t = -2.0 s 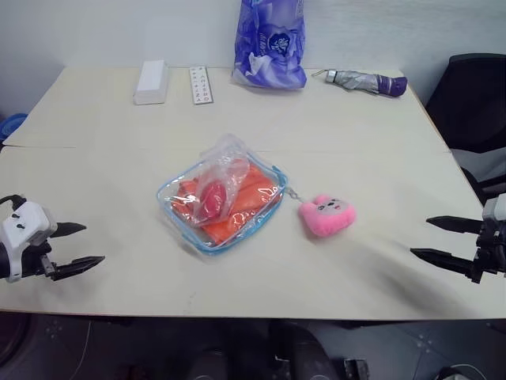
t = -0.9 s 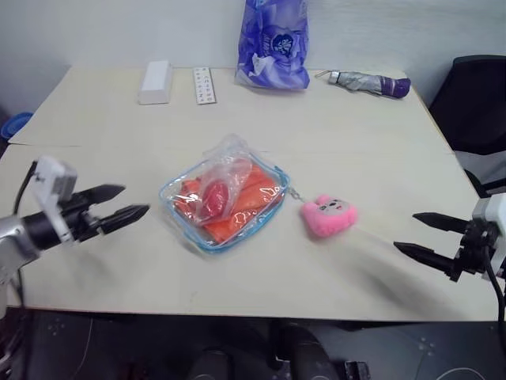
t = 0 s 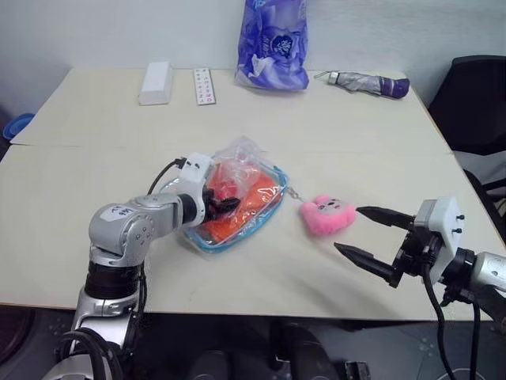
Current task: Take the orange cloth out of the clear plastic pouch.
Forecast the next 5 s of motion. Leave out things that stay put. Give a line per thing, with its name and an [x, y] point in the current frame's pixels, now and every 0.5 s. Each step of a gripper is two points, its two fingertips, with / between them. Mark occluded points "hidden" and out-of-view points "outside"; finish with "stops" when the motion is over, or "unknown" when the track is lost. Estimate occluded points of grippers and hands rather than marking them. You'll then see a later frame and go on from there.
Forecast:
clear plastic pouch with blue trim: [222, 200] [222, 200] [222, 200] [222, 200] [222, 200] [225, 198] [236, 192] [250, 181] [253, 187] stops
orange cloth: [225, 199] [225, 199] [225, 199] [225, 199] [225, 199] [227, 196] [238, 192] [249, 180] [255, 187] stops
clear plastic bag with red item: [232, 174] [134, 141] [53, 194] [43, 202] [32, 206] stops
pink plush keychain: [327, 215] [327, 215] [327, 215] [327, 215] [327, 215] [327, 215] [327, 215] [334, 217] [336, 219] [333, 219] [329, 229]
left gripper: [221, 192]/[240, 200] [142, 158]/[150, 161] [65, 204]/[73, 207] [55, 160]/[24, 184] [183, 210]/[182, 245] [221, 241]/[229, 255] [212, 230]/[213, 235] [210, 206]/[211, 212] [213, 201]/[209, 212] [206, 193]/[203, 215] [203, 195]/[206, 217]
right gripper: [356, 209]/[334, 243] [337, 202]/[318, 240] [316, 200]/[304, 239] [318, 203]/[306, 242] [343, 214]/[327, 250] [358, 219]/[338, 255] [355, 222]/[335, 258] [349, 237]/[334, 275] [354, 230]/[337, 265] [357, 215]/[337, 239] [347, 227]/[334, 237]

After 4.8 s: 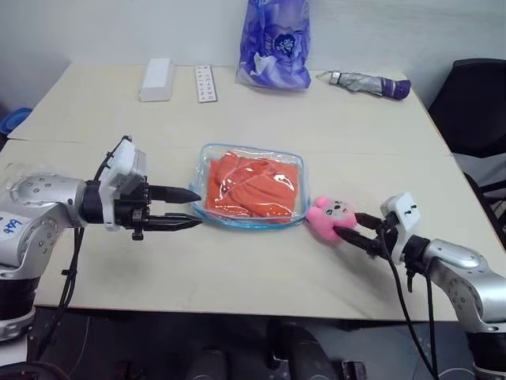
clear plastic pouch with blue trim: [252, 186] [250, 186] [246, 188] [246, 188] [246, 188] [249, 188] [263, 190] [276, 191] stops
orange cloth: [253, 187] [251, 187] [247, 188] [247, 188] [247, 188] [250, 188] [265, 189] [277, 190] [278, 191] stops
pink plush keychain: [332, 219] [323, 243] [269, 260] [270, 260] [271, 261] [259, 257] [207, 233] [171, 216] [188, 220] stops
left gripper: [202, 198]/[203, 221] [206, 190]/[211, 212] [234, 202]/[236, 226] [245, 227]/[246, 244] [257, 252]/[255, 262] [251, 262]/[247, 269] [195, 236]/[192, 242] [155, 216]/[153, 223] [171, 188]/[172, 205] [206, 176]/[203, 201] [238, 213]/[232, 225]
right gripper: [351, 215]/[333, 228] [340, 245]/[335, 251] [286, 249]/[276, 267] [288, 231]/[281, 255] [289, 213]/[286, 242] [293, 206]/[293, 230] [312, 213]/[313, 226] [326, 219]/[328, 224] [330, 219]/[327, 234] [335, 224]/[326, 252] [333, 236]/[323, 263]

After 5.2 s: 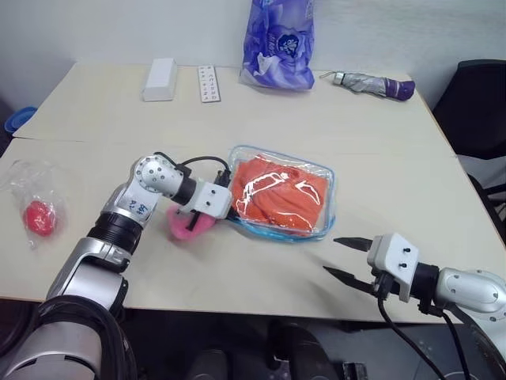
clear plastic pouch with blue trim: [278, 194] [286, 185] [287, 185] [290, 185] [293, 185] [311, 192] [334, 200] [320, 191] [290, 176] [281, 192] [276, 190]
orange cloth: [279, 195] [286, 186] [288, 184] [291, 186] [294, 191] [309, 217] [321, 246] [323, 246] [378, 285] [391, 208] [386, 203]
pink plush keychain: [191, 219] [213, 221] [213, 222] [217, 221] [222, 221] [227, 220] [233, 222] [252, 234] [251, 235] [244, 244] [242, 244]
left gripper: [239, 215]/[236, 219] [260, 200]/[259, 205] [265, 200]/[265, 206] [268, 198]/[269, 204] [272, 193]/[272, 198] [271, 187]/[270, 191] [287, 188]/[286, 193] [299, 187]/[297, 192] [240, 184]/[239, 189] [235, 212]/[234, 217] [229, 192]/[236, 212]
right gripper: [333, 239]/[323, 266] [310, 226]/[304, 230] [305, 207]/[292, 219] [304, 205]/[293, 216] [304, 208]/[298, 215] [318, 235]/[317, 241] [330, 262]/[331, 268] [325, 260]/[328, 264] [387, 292]/[389, 296] [402, 219]/[399, 225] [419, 200]/[393, 222]

